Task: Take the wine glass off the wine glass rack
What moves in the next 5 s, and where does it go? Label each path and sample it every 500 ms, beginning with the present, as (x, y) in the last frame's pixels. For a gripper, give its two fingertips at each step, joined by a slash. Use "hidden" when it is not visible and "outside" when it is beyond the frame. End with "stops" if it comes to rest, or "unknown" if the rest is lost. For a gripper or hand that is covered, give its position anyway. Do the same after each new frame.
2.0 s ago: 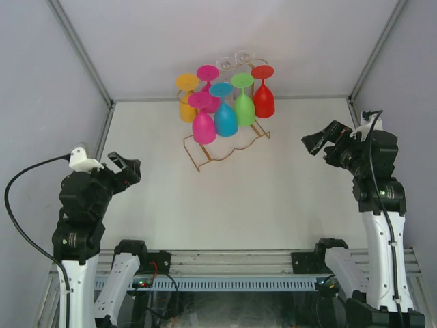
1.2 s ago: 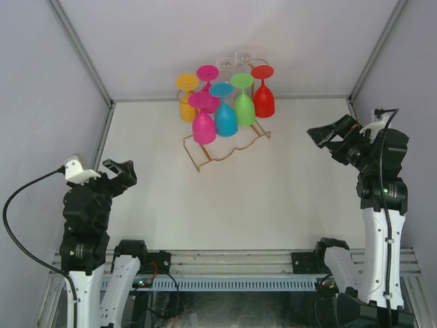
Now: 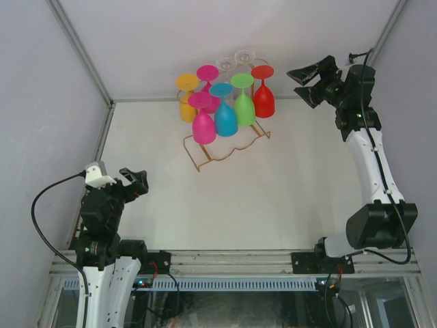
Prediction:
red wine glass: (264, 94) (264, 94) (264, 94) (264, 94) (264, 94) (264, 94) (264, 93) (266, 92) (267, 90) (268, 92) (272, 107)
robot's right gripper: (289, 73)/(295, 88) (283, 66)/(288, 79) (276, 65)/(279, 74) (273, 69)/(275, 76) (271, 67)/(273, 72) (271, 69)/(272, 72) (271, 69)/(271, 70) (274, 67)/(274, 67) (278, 65)/(278, 65) (277, 68)/(277, 68) (282, 80)/(282, 80)

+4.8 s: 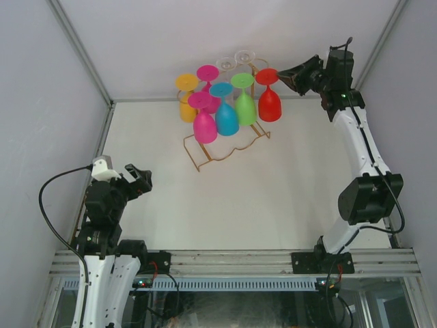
red wine glass: (269, 97) (279, 127) (266, 163) (252, 189) (247, 191) (248, 188) (247, 187) (247, 189) (247, 191) (240, 189) (215, 187)
robot's left gripper: (127, 180)/(149, 171) (129, 178)/(150, 171) (153, 177)/(168, 171) (209, 194)/(217, 196) (236, 198)/(243, 199) (242, 201)/(244, 202) (244, 201)/(246, 201) (246, 201)/(246, 201) (247, 202)/(247, 202) (241, 204)/(241, 204) (217, 216)/(217, 216)
robot's right gripper: (279, 74)/(279, 74) (286, 110)/(287, 110) (275, 165)/(275, 165) (255, 183)/(255, 183) (253, 186)/(253, 186) (254, 183)/(254, 183) (254, 183)/(254, 183) (253, 185)/(253, 185) (253, 187)/(253, 187) (256, 185)/(260, 179) (272, 177)/(287, 173)

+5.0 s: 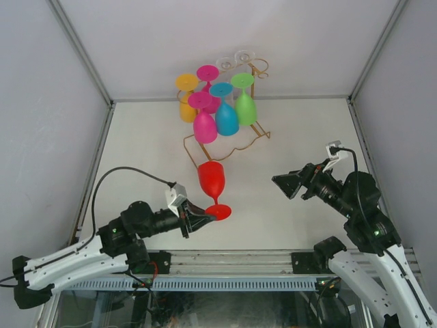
red wine glass: (213, 187) (217, 198) (222, 204) (227, 209) (226, 214) (227, 217) (226, 217) (226, 216) (232, 215) (260, 198) (287, 183)
robot's left gripper: (216, 216)/(216, 216) (210, 230)/(210, 230) (211, 234)/(211, 234) (212, 237)/(212, 237) (210, 237)/(210, 237) (208, 238)/(208, 238) (205, 237)/(205, 237) (204, 234)/(204, 234) (205, 214)/(205, 242) (191, 195)/(206, 220) (149, 182)/(174, 185)
robot's right gripper: (273, 177)/(288, 173) (261, 185)/(273, 178) (249, 185)/(258, 183) (239, 183)/(245, 182) (237, 198)/(239, 194) (235, 207)/(236, 203) (230, 207)/(230, 205) (228, 207)/(228, 207) (235, 211)/(235, 210) (259, 193)/(259, 193) (283, 174)/(283, 174)

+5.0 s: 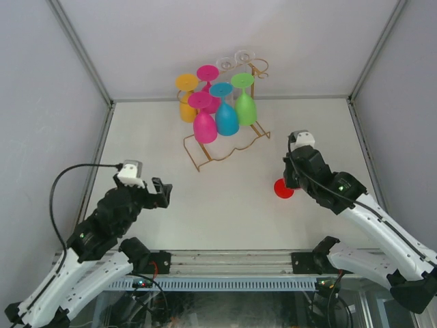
red wine glass: (289, 182) (287, 169) (275, 156) stops
robot's right gripper: (285, 174)/(285, 173) (278, 160)/(278, 160) (268, 148)/(268, 148) (267, 148)/(269, 148) (264, 145)/(269, 143) (262, 128)/(279, 125) (261, 89)/(272, 96) (258, 76)/(265, 85) (254, 77)/(259, 84) (248, 78)/(251, 82) (249, 79)/(250, 81)

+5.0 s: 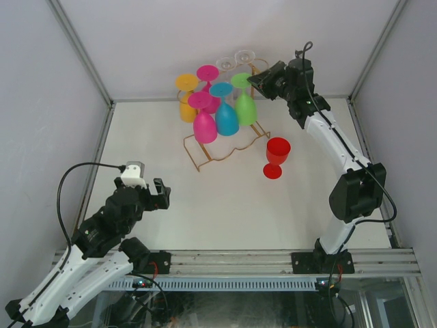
green wine glass: (244, 101) (246, 98) (247, 96) (245, 93) (246, 95) (247, 96) (248, 97) (252, 102) (256, 117) (251, 160) (240, 188)
robot's left gripper: (144, 187)/(169, 188) (144, 187)/(169, 188) (144, 187)/(169, 188) (143, 187)/(168, 188) (144, 187)/(169, 188) (144, 187)/(169, 188) (144, 187)/(169, 188) (144, 187)/(169, 188) (144, 187)/(169, 188) (144, 188)/(168, 186) (171, 188)/(185, 186)
robot's right gripper: (249, 79)/(250, 81) (250, 79)/(250, 80) (249, 78)/(249, 78) (250, 75)/(251, 75) (253, 75)/(253, 76) (254, 78)/(254, 78) (254, 79)/(254, 80) (257, 82)/(257, 83) (263, 101)/(263, 102) (259, 162)/(259, 162) (247, 190)/(248, 190)

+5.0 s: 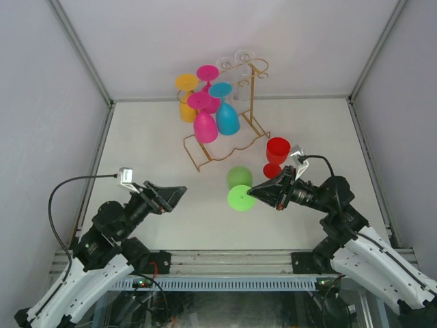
green wine glass: (240, 188) (236, 188) (232, 186) (233, 183) (233, 186) (237, 190) stops
robot's left gripper: (172, 188)/(185, 186) (210, 201)/(216, 206) (222, 205)/(225, 209) (231, 202)/(233, 204) (230, 200)/(231, 201) (232, 204)/(232, 204) (231, 201)/(234, 209) (233, 200)/(234, 207) (237, 207)/(240, 210) (238, 204)/(240, 207) (240, 204)/(240, 205)
robot's right gripper: (247, 190)/(247, 190) (242, 193)/(242, 193) (239, 190)/(239, 190) (240, 186)/(240, 185) (240, 189)/(240, 188) (240, 193)/(241, 190) stops

